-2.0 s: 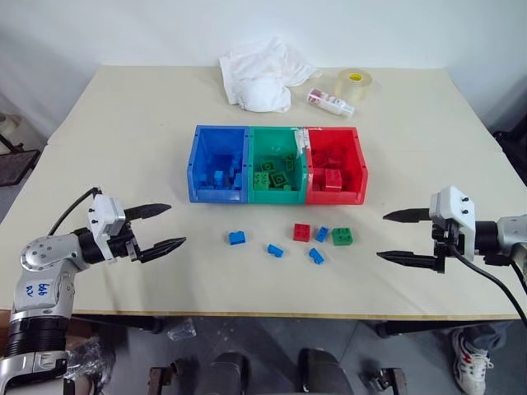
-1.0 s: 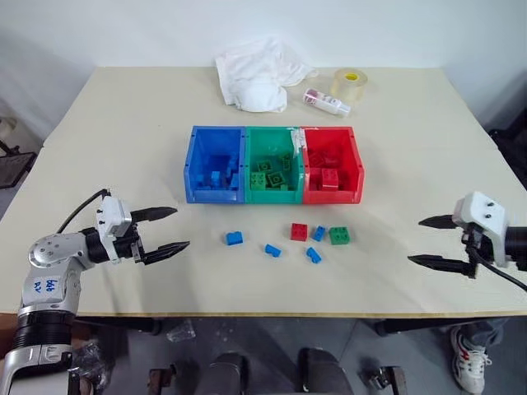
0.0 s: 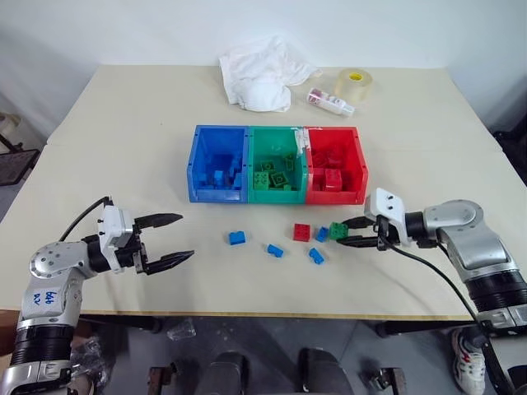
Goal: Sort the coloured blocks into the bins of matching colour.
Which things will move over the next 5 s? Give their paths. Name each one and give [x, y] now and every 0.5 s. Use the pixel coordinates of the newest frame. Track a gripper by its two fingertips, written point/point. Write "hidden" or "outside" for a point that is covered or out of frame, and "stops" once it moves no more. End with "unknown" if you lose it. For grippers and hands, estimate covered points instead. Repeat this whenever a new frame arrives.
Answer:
green square block: [338, 231] [293, 187] [276, 164] [280, 164] [282, 164] [283, 164] [282, 164] hidden hidden hidden hidden
small blue block: [316, 256] [313, 256] [310, 256] [313, 255] [315, 255] [314, 248] [310, 238] [247, 206] [195, 182] [200, 181] [204, 179]
small blue block: [322, 234] [318, 234] [315, 234] [319, 234] [321, 234] [321, 234] [320, 234] [313, 233] [308, 232] [311, 232] [314, 233]
red square block: [301, 232] [298, 232] [295, 232] [299, 232] [301, 232] [301, 232] [301, 232] [293, 232] [287, 232] [291, 232] [294, 231]
small blue block: [275, 250] [272, 251] [269, 252] [273, 250] [274, 250] [275, 250] [274, 250] [267, 252] [262, 253] [265, 252] [268, 251]
small blue block: [236, 238] [233, 239] [230, 239] [234, 238] [236, 238] [236, 238] [236, 238] [228, 240] [222, 242] [226, 241] [229, 239]
left gripper: [183, 216]/[194, 252] [188, 212]/[201, 247] [190, 210]/[203, 245] [190, 216]/[202, 249] [192, 220]/[199, 257] [192, 223]/[199, 261] [192, 224]/[200, 261] [192, 221]/[201, 258] [193, 220]/[202, 258] [195, 218]/[204, 255] [198, 216]/[206, 253]
right gripper: [341, 223]/[336, 240] [300, 161]/[290, 187] [294, 138]/[279, 172] [382, 222]/[377, 258] [347, 233]/[344, 271] [319, 235]/[316, 260] [303, 231]/[299, 242] [245, 172]/[237, 189] [202, 121]/[187, 151] [261, 157]/[249, 188] [320, 193]/[312, 225]

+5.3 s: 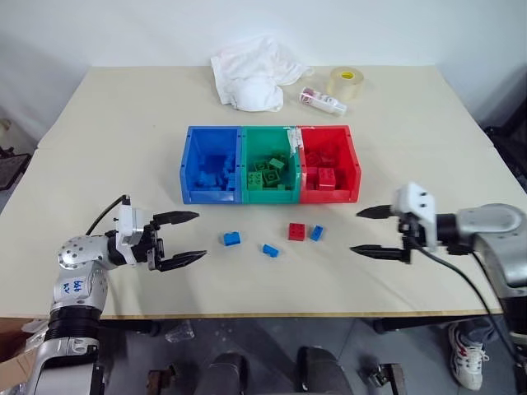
small blue block: [316, 233] [318, 233] [309, 206] [253, 181] [204, 174] [208, 170] [210, 169] [212, 169] stops
red square block: [296, 231] [298, 232] [295, 232] [292, 232] [292, 232] [294, 232] [295, 230] [296, 226] [297, 211] [316, 177] [327, 163]
left gripper: [199, 215]/[207, 252] [197, 223]/[206, 261] [197, 224]/[206, 262] [197, 220]/[207, 258] [198, 216]/[208, 254] [199, 218]/[208, 256] [196, 223]/[205, 261] [193, 226]/[203, 264] [192, 226]/[202, 265] [197, 220]/[206, 259] [200, 218]/[209, 256]
right gripper: [356, 215]/[349, 248] [322, 220]/[318, 243] [310, 196]/[305, 213] [261, 153]/[251, 178] [237, 140]/[226, 175] [311, 183]/[305, 221] [368, 218]/[361, 251] [328, 215]/[323, 240] [297, 202]/[292, 219] [326, 148]/[311, 174] [357, 174]/[346, 208]

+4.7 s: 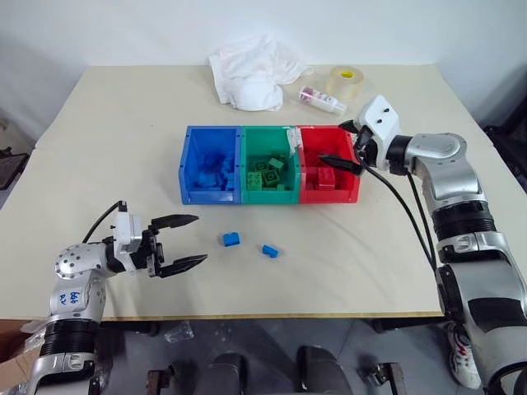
small blue block: [269, 251] [274, 251] [274, 249] [271, 246] [252, 218] [198, 170] [202, 168] [207, 165] [214, 165] stops
small blue block: [231, 239] [235, 238] [236, 238] [236, 238] [232, 238] [224, 241] [227, 240] [231, 239] [236, 238] [238, 233] [236, 218]
left gripper: [198, 217]/[207, 256] [201, 219]/[209, 256] [200, 221]/[207, 259] [198, 225]/[207, 263] [198, 225]/[207, 264] [199, 221]/[211, 259] [188, 232]/[201, 270] [147, 251]/[164, 288] [206, 226]/[219, 262] [234, 222]/[241, 247] [235, 208]/[240, 221]
right gripper: [338, 126]/[319, 156] [365, 195]/[357, 231] [356, 216]/[351, 251] [301, 230]/[297, 247] [254, 208]/[250, 217] [219, 130]/[207, 153] [286, 178]/[282, 215] [349, 213]/[350, 250] [342, 207]/[339, 245] [345, 208]/[338, 245] [349, 207]/[340, 245]

